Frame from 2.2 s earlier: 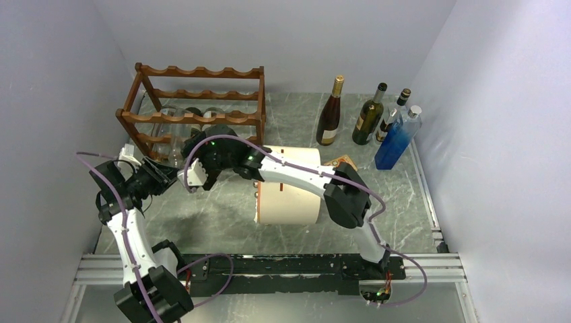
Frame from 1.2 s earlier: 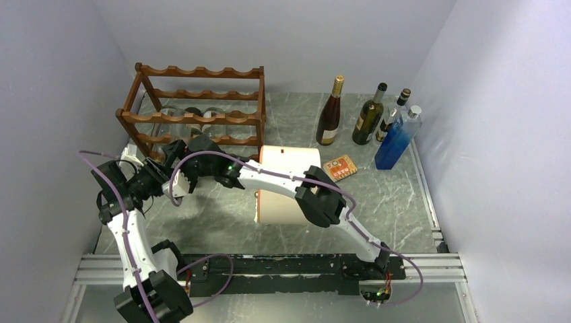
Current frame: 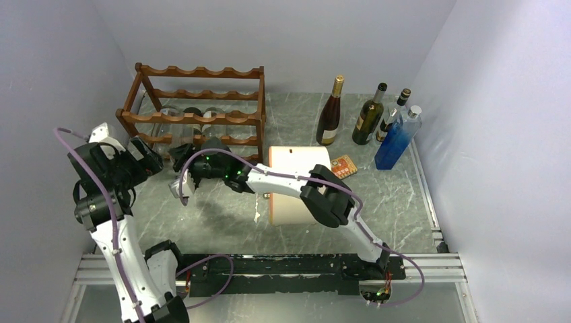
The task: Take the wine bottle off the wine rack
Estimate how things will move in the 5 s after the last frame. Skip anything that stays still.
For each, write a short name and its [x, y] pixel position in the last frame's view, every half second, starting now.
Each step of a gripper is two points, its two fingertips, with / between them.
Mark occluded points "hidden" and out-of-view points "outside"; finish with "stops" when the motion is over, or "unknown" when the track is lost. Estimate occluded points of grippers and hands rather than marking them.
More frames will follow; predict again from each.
clear glass bottle: [181, 139] [183, 144] [179, 152] [200, 159] [210, 162] [212, 151] [219, 131] [260, 99] [322, 103] [353, 117] [363, 123]
robot's right gripper: [177, 167]/[169, 152] [179, 175]/[169, 162] [183, 183]/[173, 170] [198, 190]/[190, 172] [201, 186]/[198, 163] [197, 178]/[198, 159] [193, 133]/[199, 116] [232, 75]/[241, 64] [305, 70]/[315, 63] [360, 97]/[370, 94] [360, 100]/[369, 99]

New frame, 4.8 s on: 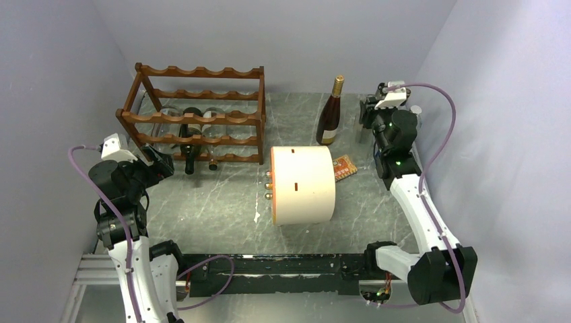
clear glass bottle: [365, 123] [360, 124] [355, 124] [349, 127] stops
robot's left gripper: [146, 165]/[170, 155] [147, 165]/[170, 155] [145, 165]/[169, 155] [145, 165]/[169, 155] [146, 165]/[169, 155] [146, 165]/[170, 155] [169, 166]/[188, 158] [190, 178]/[205, 169] [182, 176]/[198, 165] [189, 169]/[199, 160] [195, 166]/[200, 160]
robot's right gripper: [363, 101]/[372, 100] [355, 99]/[364, 99] [352, 96]/[360, 96] [350, 101]/[358, 100] [349, 104]/[358, 104] [343, 106]/[370, 104] [339, 108]/[366, 105] [324, 102]/[350, 97] [293, 133]/[317, 117] [288, 142]/[310, 122] [287, 144]/[309, 123]

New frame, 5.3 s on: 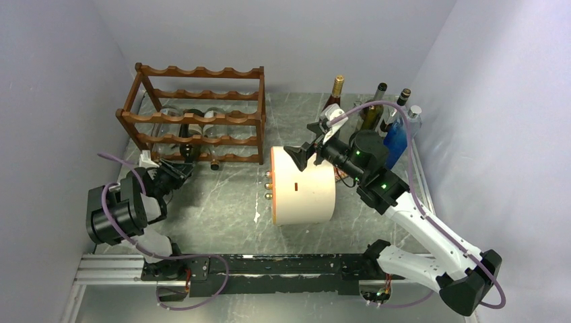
dark green wine bottle with cream label: [190, 138] [189, 149] [188, 157] [185, 162] [182, 176] [188, 187] [199, 198] [205, 200] [223, 134] [304, 80] [358, 112]
robot's left gripper: [192, 168]/[195, 164] [188, 178]/[190, 174] [186, 186]/[189, 182] [174, 186]/[177, 180] [165, 194]/[170, 187] [168, 188]/[175, 184] [173, 186]/[180, 183] [141, 167]/[172, 160] [111, 175]/[147, 164] [119, 171]/[152, 160] [133, 168]/[163, 158]
robot's right gripper: [285, 146]/[306, 125] [281, 148]/[302, 127] [273, 146]/[293, 124] [264, 155]/[283, 130] [226, 173]/[243, 143] [190, 210]/[194, 178] [174, 203]/[177, 183] [176, 188]/[178, 180] [197, 123]/[203, 116] [318, 39]/[331, 37] [384, 78]/[394, 79]

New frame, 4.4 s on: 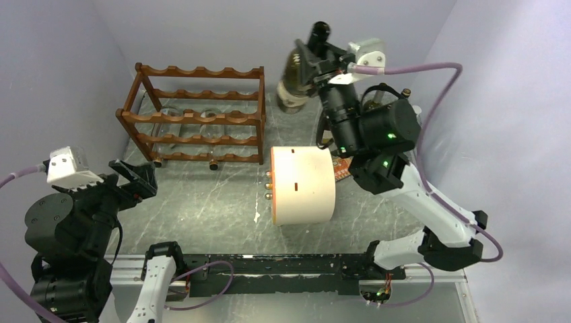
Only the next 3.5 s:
dark green wine bottle with cream label: [297, 76] [351, 108] [374, 139] [374, 164] [372, 169] stops
robot's left gripper: [116, 172]/[150, 161] [133, 168]/[163, 158] [133, 168]/[164, 159] [138, 166]/[168, 157] [140, 166]/[169, 158] [140, 169]/[170, 162] [142, 167]/[171, 160] [114, 98]/[152, 98]
robot's right gripper: [300, 38]/[313, 35] [378, 70]/[388, 70] [388, 115]/[396, 118] [393, 133]/[400, 137] [391, 138]/[398, 142] [389, 130]/[407, 139] [392, 106]/[417, 116] [389, 102]/[423, 104]

